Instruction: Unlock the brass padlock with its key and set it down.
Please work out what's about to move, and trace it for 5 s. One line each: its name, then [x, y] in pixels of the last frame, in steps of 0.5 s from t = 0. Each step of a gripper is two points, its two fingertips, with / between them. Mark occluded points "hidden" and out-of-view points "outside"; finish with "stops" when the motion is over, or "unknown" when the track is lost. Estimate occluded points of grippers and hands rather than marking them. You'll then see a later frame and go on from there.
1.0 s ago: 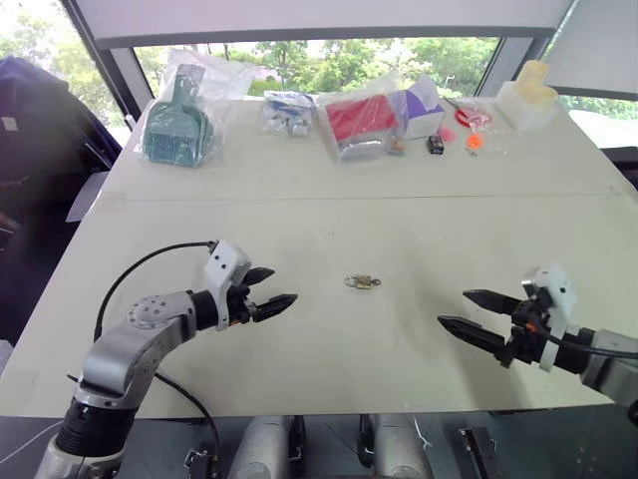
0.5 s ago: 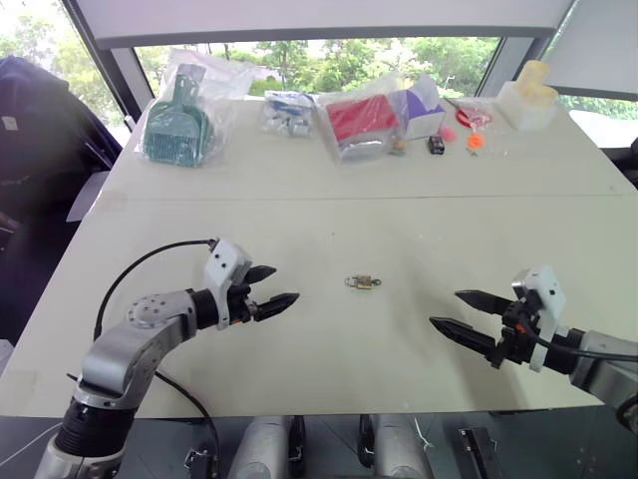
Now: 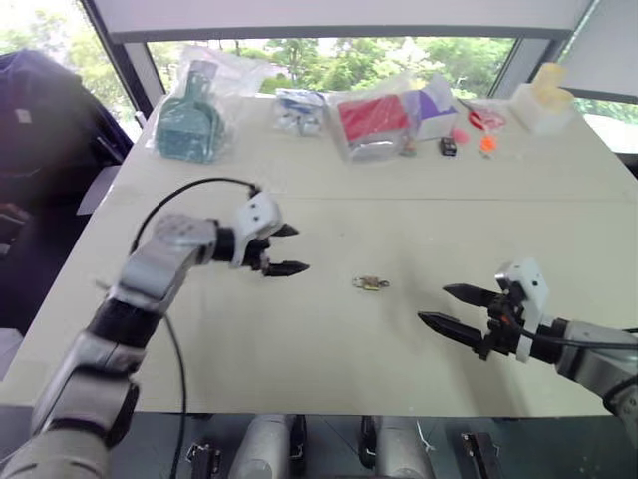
brass padlock: [367, 283] [366, 283] [366, 282] [368, 270] [388, 217] [392, 200] [386, 196] [385, 186] [388, 197] [404, 209] [403, 210]
small silver key: [384, 283] [383, 283] [383, 282] [385, 271] [406, 214] [410, 196] [404, 192] [402, 182] [410, 194] [428, 210] [426, 211]
left gripper: [300, 232]/[310, 266] [335, 249]/[341, 279] [371, 267]/[373, 292] [374, 263]/[375, 277] [394, 209]/[396, 226] [397, 191]/[401, 208] [392, 185]/[395, 204] [391, 175]/[388, 194] [397, 186]/[395, 206] [414, 199]/[404, 224] [408, 195]/[403, 230]
right gripper: [443, 287]/[417, 313] [447, 288]/[417, 312] [451, 288]/[417, 311] [436, 263]/[410, 279] [410, 185]/[410, 195] [404, 180]/[405, 192] [399, 185]/[400, 191] [398, 176]/[398, 183] [413, 213]/[401, 213] [401, 208]/[396, 213] [401, 208]/[397, 213]

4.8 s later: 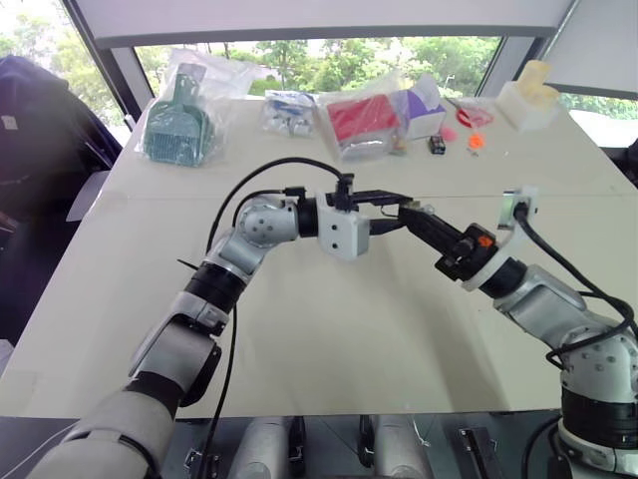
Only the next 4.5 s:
brass padlock: [404, 209] [401, 213] [401, 217] [395, 217] [389, 219] [389, 222] [393, 219] [390, 219] [385, 230] [381, 241]
small silver key: [428, 210] [424, 214] [423, 217] [418, 217] [414, 219] [414, 223] [417, 220] [413, 220] [407, 231] [400, 242]
left gripper: [414, 199]/[406, 224] [401, 191]/[399, 241] [381, 164]/[392, 213] [382, 168]/[388, 218] [379, 170]/[383, 220] [365, 172]/[375, 219] [357, 177]/[373, 223] [364, 179]/[380, 224] [347, 186]/[363, 226] [330, 194]/[347, 229]
right gripper: [402, 207]/[398, 212] [400, 211]/[396, 216] [400, 215]/[396, 220] [394, 215]/[390, 220] [389, 218]/[384, 223] [389, 221]/[384, 226] [393, 219]/[388, 223] [390, 219]/[385, 223] [385, 230]/[380, 235] [381, 242]/[376, 246]

